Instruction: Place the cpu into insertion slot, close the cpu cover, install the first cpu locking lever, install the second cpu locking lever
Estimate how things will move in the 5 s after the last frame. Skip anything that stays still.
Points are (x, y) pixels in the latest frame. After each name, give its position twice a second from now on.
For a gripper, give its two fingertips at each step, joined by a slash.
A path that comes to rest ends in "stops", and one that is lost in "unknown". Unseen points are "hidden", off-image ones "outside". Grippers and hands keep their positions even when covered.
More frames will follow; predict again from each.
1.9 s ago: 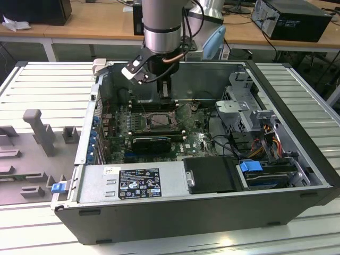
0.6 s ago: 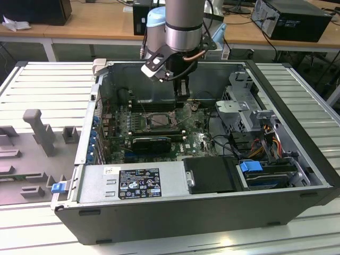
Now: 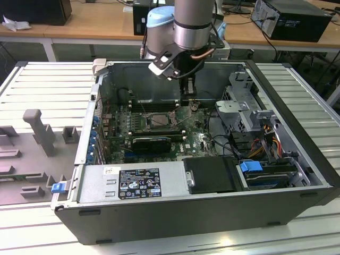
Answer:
metal cpu cover: (182, 114) (182, 114) (182, 114) (182, 114) (179, 113) (176, 113) (172, 113) (169, 115) (166, 116) (163, 118) (160, 120)
gripper: (186, 105)/(186, 105) (193, 105)/(193, 105) (196, 107)/(196, 107) (197, 110)/(197, 110) (195, 110)/(195, 110) (191, 110)/(191, 110) (186, 111)/(186, 110) (178, 111)/(178, 111) (171, 111)/(171, 111) (169, 114)/(169, 114) (165, 115)/(165, 115)

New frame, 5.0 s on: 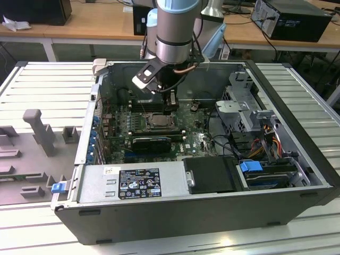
gripper: (165, 115)/(165, 115) (162, 115)/(162, 115) (160, 115)/(160, 115) (160, 113)/(160, 113) (160, 109)/(160, 109) (161, 106)/(161, 106) stops

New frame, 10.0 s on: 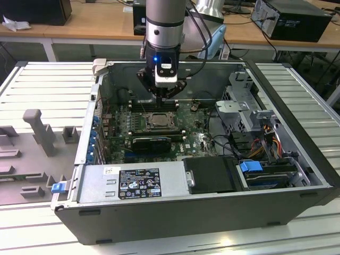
gripper: (160, 107)/(160, 107) (160, 107)/(160, 107) (160, 107)/(160, 107) (161, 107)/(160, 107) (158, 106)/(157, 106) (156, 107)/(156, 107) (153, 107)/(153, 107) (146, 107)/(146, 107) (139, 107)/(138, 107) (134, 106)/(134, 106) (134, 105)/(134, 105)

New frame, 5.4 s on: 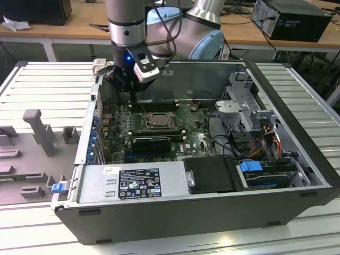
metal cpu locking lever: (142, 106) (144, 106) (147, 106) (154, 108) (157, 108) stops
gripper: (134, 102)/(134, 102) (136, 101)/(136, 101) (143, 101)/(143, 101) (154, 101)/(154, 101) (157, 98)/(157, 98) (157, 101)/(157, 101) (157, 104)/(157, 104) (158, 105)/(158, 105) (161, 106)/(161, 106) stops

